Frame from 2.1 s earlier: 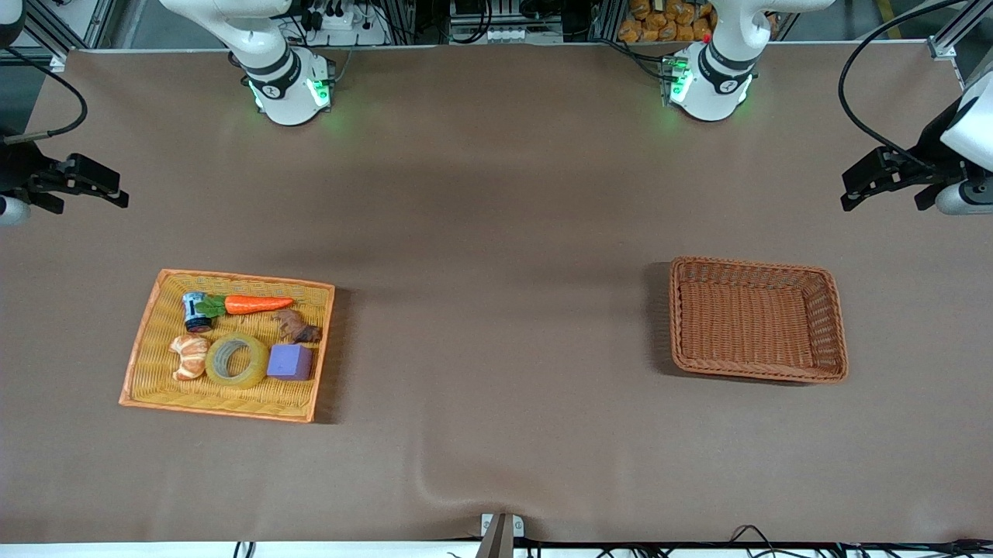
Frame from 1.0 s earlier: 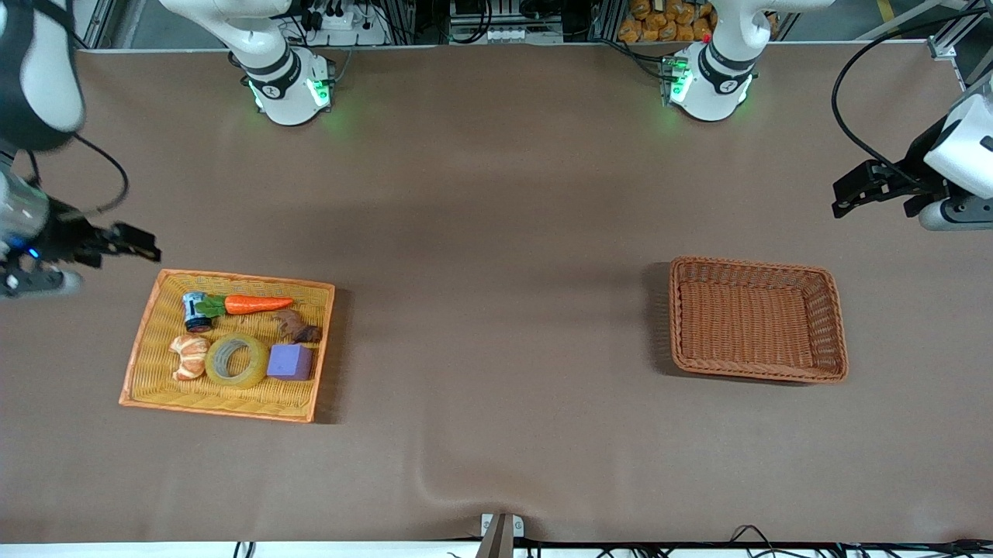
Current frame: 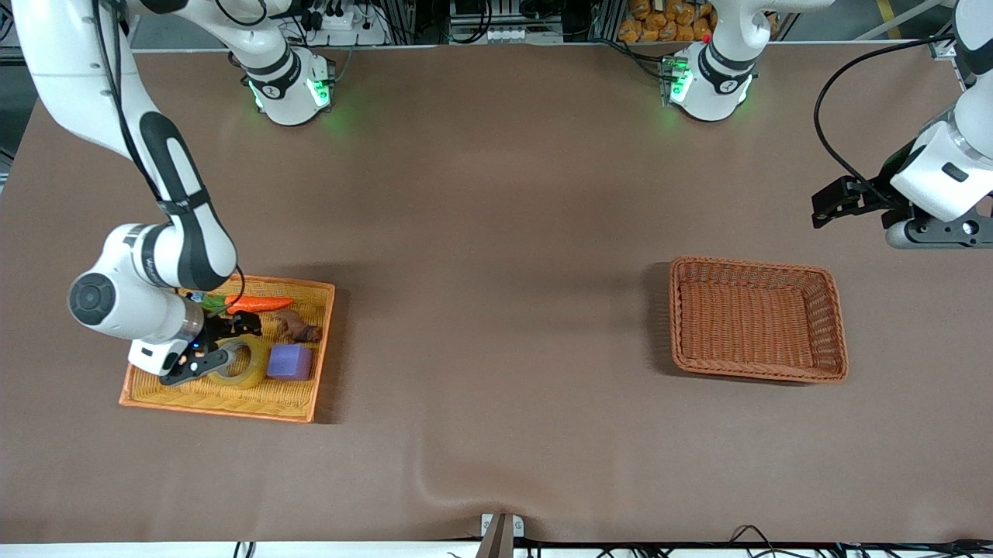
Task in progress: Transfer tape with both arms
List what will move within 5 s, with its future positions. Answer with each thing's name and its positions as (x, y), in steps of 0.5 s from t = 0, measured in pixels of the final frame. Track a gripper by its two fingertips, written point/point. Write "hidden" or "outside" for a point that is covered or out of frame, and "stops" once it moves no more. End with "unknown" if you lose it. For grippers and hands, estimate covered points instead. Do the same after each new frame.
yellow tape roll: (236, 361) (233, 361) (229, 360) (238, 360) (384, 330) (489, 314) (511, 309) stops
robot's left gripper: (817, 223)/(880, 223) (812, 229)/(875, 229) (808, 229)/(871, 230) (804, 229)/(866, 230) (798, 231)/(860, 232) (779, 241)/(839, 242) (723, 254)/(775, 250) (674, 263)/(724, 257) (579, 282)/(623, 273) (515, 304)/(557, 297) (517, 309)/(551, 305)
robot's right gripper: (216, 348)/(256, 332) (233, 354)/(266, 340) (246, 349)/(255, 345) (243, 341)/(253, 336) (393, 318)/(404, 315) (511, 302)/(521, 301) (521, 304)/(538, 304) (435, 312)/(485, 313) (282, 291)/(339, 287) (139, 261)/(199, 254) (71, 223)/(129, 220)

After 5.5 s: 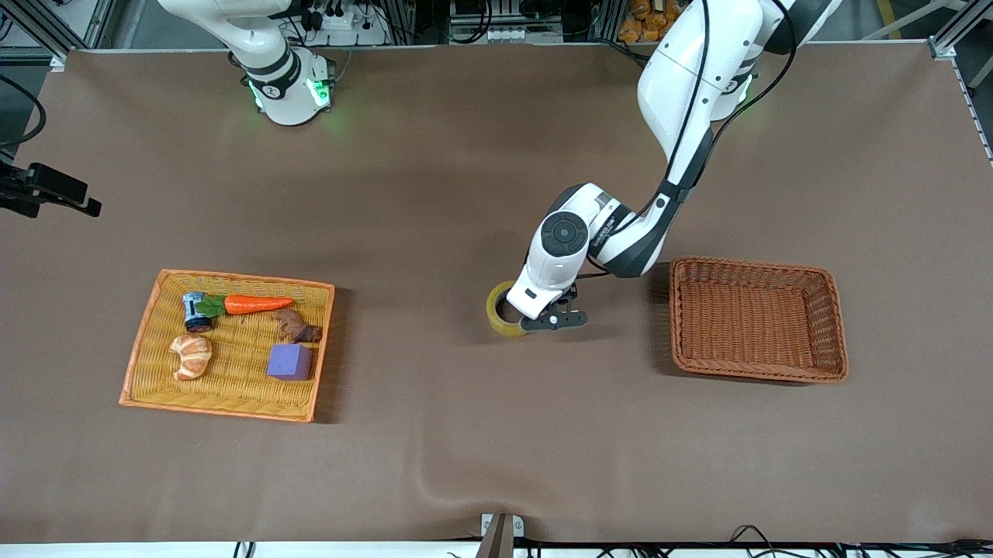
yellow tape roll: (512, 308) (544, 317) (632, 319) (707, 313) (726, 310) (737, 309) stops
robot's left gripper: (528, 306)/(546, 304) (548, 320)/(558, 318) (657, 321)/(668, 319) (740, 311)/(751, 310) (756, 310)/(766, 310) (753, 312)/(763, 312) (755, 318)/(772, 320) (776, 312)/(827, 319) (785, 279)/(844, 274) (823, 236)/(888, 228) (827, 233)/(892, 222)
robot's right gripper: (40, 211)/(97, 210) (23, 226)/(85, 227) (36, 219)/(96, 218) (37, 213)/(97, 212) (38, 212)/(98, 211) (38, 211)/(97, 211) (35, 216)/(94, 216) stops

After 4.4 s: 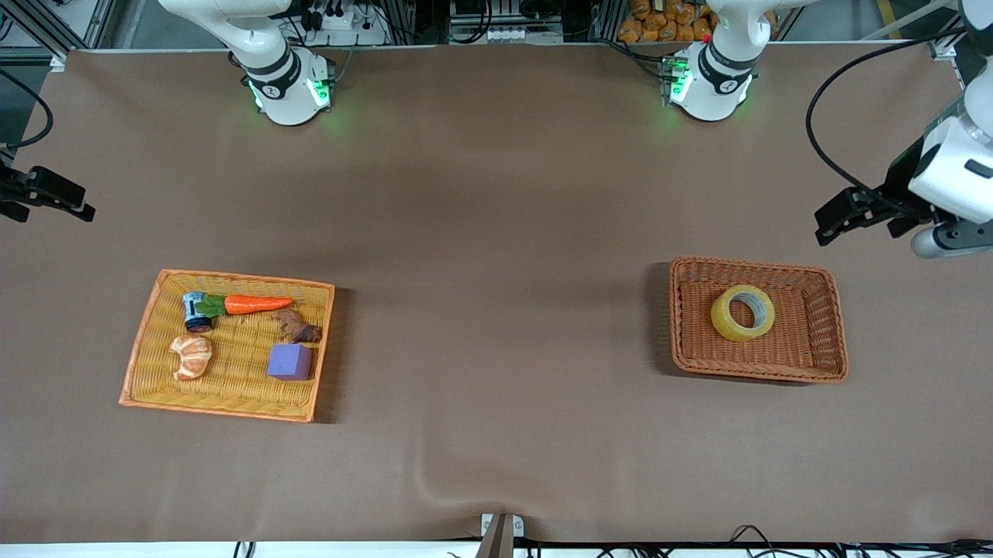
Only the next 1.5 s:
robot's left gripper: (822, 240)/(888, 232) (824, 233)/(889, 222) (829, 235)/(894, 223) (839, 225)/(903, 215)

